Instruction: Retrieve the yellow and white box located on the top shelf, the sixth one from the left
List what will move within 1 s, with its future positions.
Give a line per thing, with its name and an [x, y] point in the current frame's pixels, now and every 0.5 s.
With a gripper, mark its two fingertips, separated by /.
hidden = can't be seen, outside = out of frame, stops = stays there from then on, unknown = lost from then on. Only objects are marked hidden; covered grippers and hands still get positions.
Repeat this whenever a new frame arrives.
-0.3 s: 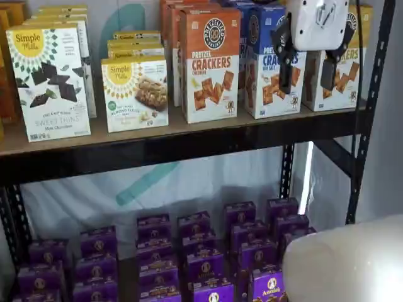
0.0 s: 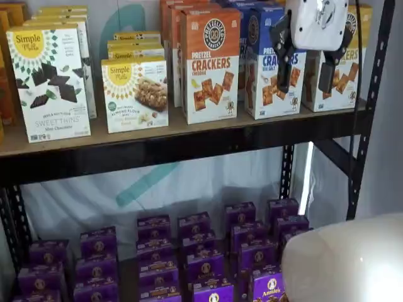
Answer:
robot gripper: [283, 92]/[324, 92] [287, 92]/[329, 87] [293, 86]/[333, 77]

